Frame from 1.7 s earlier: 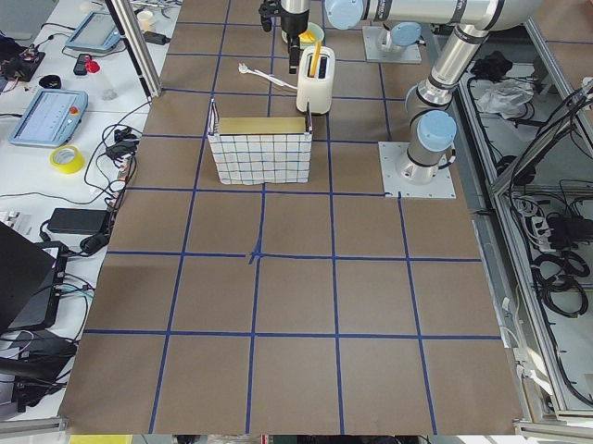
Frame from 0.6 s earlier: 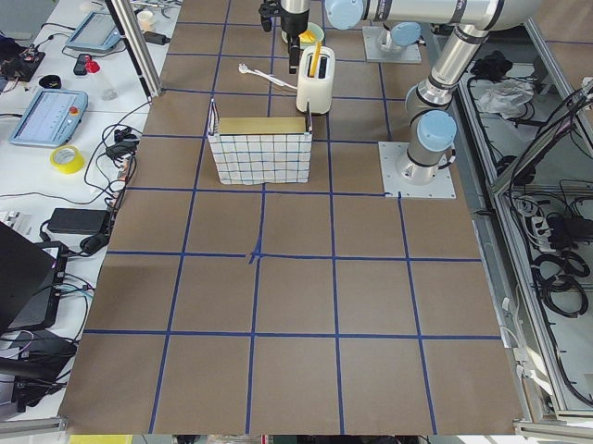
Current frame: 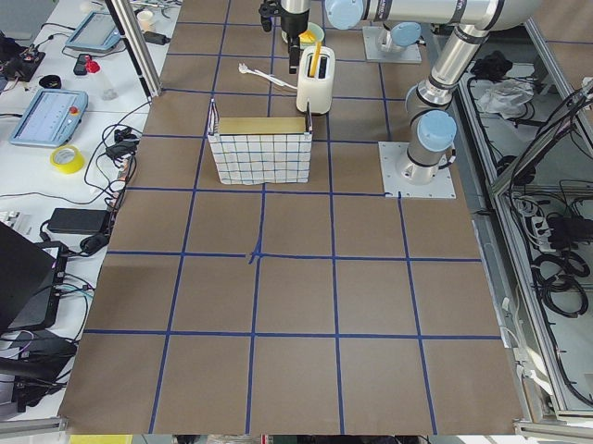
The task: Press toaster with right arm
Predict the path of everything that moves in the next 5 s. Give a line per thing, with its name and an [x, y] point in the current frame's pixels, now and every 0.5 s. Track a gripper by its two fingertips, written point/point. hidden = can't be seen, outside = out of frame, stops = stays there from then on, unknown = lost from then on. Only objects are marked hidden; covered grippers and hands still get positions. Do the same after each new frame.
right gripper: outside outside outside outside [315, 37]/[315, 34] [316, 38]/[316, 35] [318, 40]/[318, 37] [319, 41]/[319, 39] [319, 46]/[319, 43] [318, 52]/[318, 49] [318, 56]/[318, 53]

